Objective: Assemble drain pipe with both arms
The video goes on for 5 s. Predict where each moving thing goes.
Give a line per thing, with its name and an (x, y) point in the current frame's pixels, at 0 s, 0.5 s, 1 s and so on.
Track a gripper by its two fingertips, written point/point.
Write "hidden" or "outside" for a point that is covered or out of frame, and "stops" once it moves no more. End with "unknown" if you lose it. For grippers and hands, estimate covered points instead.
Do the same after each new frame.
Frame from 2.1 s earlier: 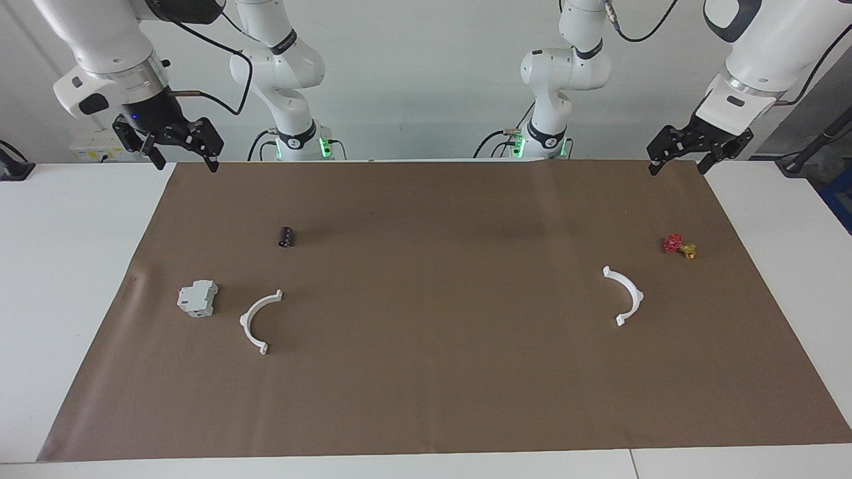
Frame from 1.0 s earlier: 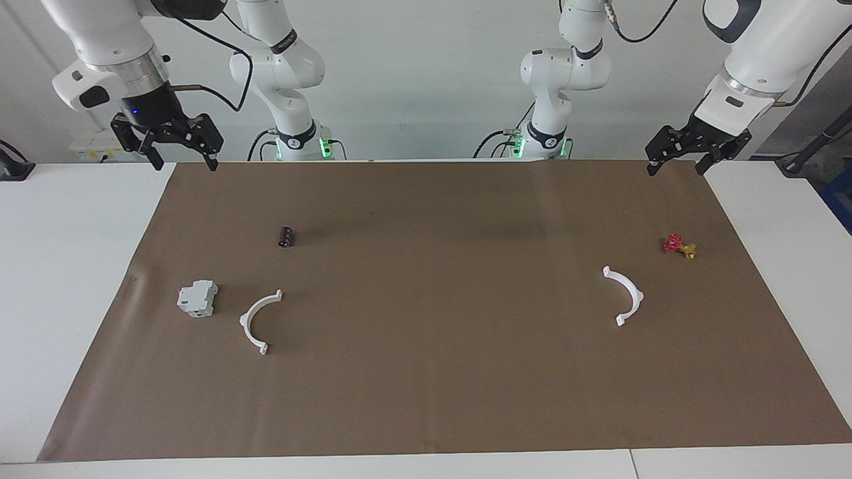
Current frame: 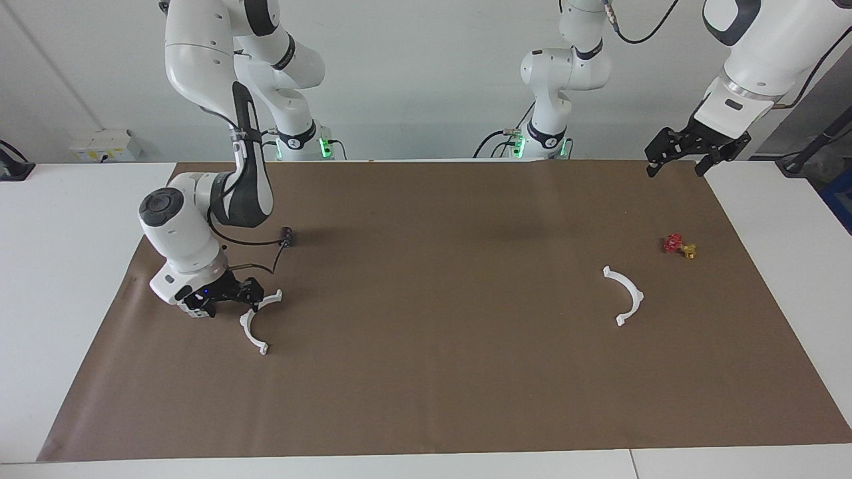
white half-ring pipe clamp: (260, 321) (260, 320) (281, 315) (331, 306) (379, 292) (412, 283) (422, 278) stops
robot's left gripper: (654, 173)/(699, 171) (653, 174)/(698, 173) (653, 175)/(698, 173) (653, 175)/(698, 174) (653, 176)/(698, 174) (652, 176)/(697, 175) (652, 176)/(697, 175) (652, 176)/(697, 175) (652, 176)/(697, 175) (652, 177)/(697, 175) (651, 199)/(694, 196)
robot's right gripper: (217, 319)/(256, 315) (225, 322)/(254, 319) (248, 324)/(256, 323) (326, 306)/(335, 305) (388, 287)/(396, 287) (393, 286)/(401, 286) (406, 280)/(414, 280) (412, 280)/(420, 280) (411, 284)/(424, 283) (388, 275)/(426, 275) (305, 269)/(346, 274)

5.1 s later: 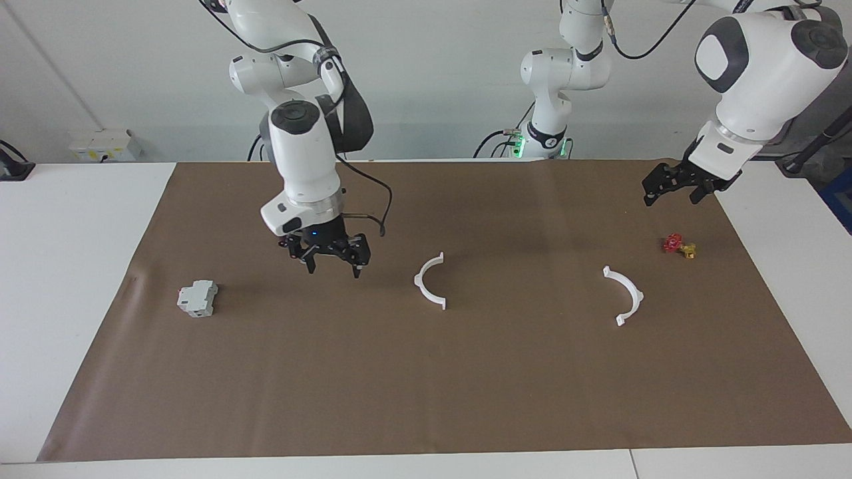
white half-ring pipe clamp: (626, 294) (626, 294) (626, 294) (626, 294) (626, 294) (626, 294) (626, 294) (626, 294) (623, 296) (620, 295) (585, 290)
robot's left gripper: (650, 210)/(692, 208) (650, 243)/(690, 241) (648, 257)/(686, 254) (638, 281)/(673, 275) (631, 289)/(666, 283) (629, 295)/(662, 288) (625, 296)/(657, 289) (630, 297)/(649, 292) (632, 296)/(640, 295) (631, 294)/(638, 293) (598, 289)/(605, 287)
robot's right gripper: (275, 260)/(318, 266) (199, 204)/(246, 209) (161, 182)/(208, 186) (167, 183)/(215, 187) stops

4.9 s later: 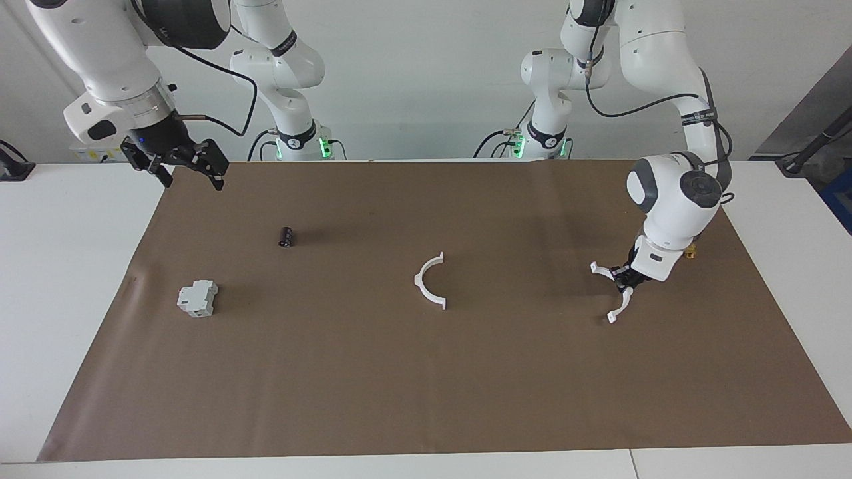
white half-ring pipe clamp: (614, 291) (546, 286) (514, 283) (480, 280) (473, 282) (468, 282) (465, 283) stops
robot's left gripper: (611, 289)/(618, 287) (550, 284)/(558, 281) (520, 280)/(528, 277) (489, 277)/(497, 276) (481, 283)/(488, 281) (474, 280)/(482, 279) (472, 284)/(479, 283) stops

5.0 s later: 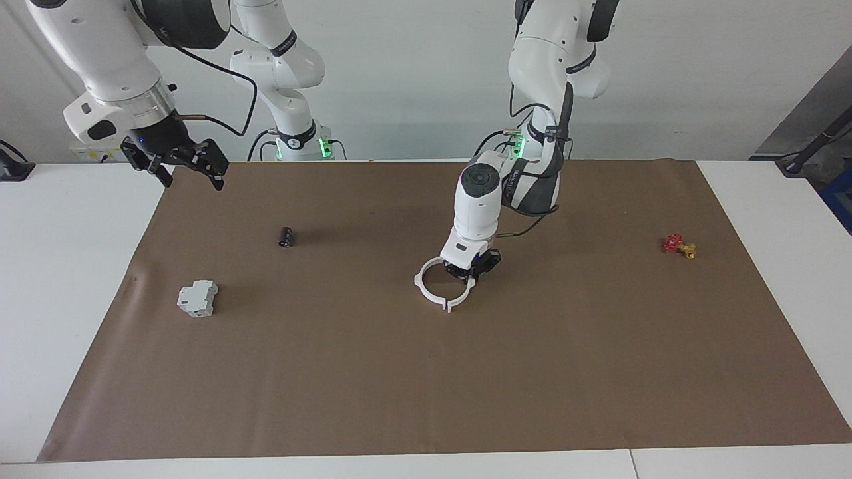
robot's left gripper: (466, 283)/(474, 281) (464, 282)/(472, 280) (464, 282)/(472, 280) (454, 283)/(483, 276) (454, 283)/(488, 275) (480, 275)/(517, 266) (542, 254)/(581, 247) (647, 219)/(688, 215) (677, 196)/(720, 192) stops

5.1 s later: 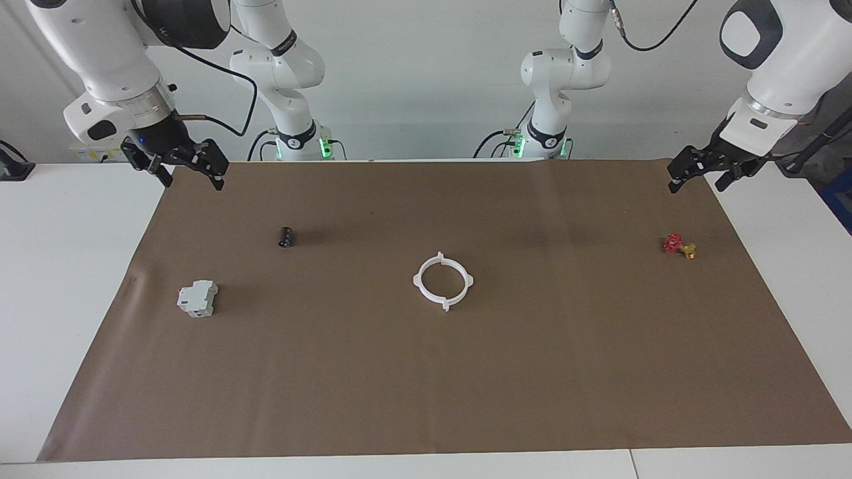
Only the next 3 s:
robot's left gripper: (676, 188)/(720, 185) (674, 175)/(719, 173) (659, 172)/(704, 170) (651, 169)/(695, 167) (652, 155)/(698, 154) (643, 162)/(688, 160) (639, 166)/(684, 165)

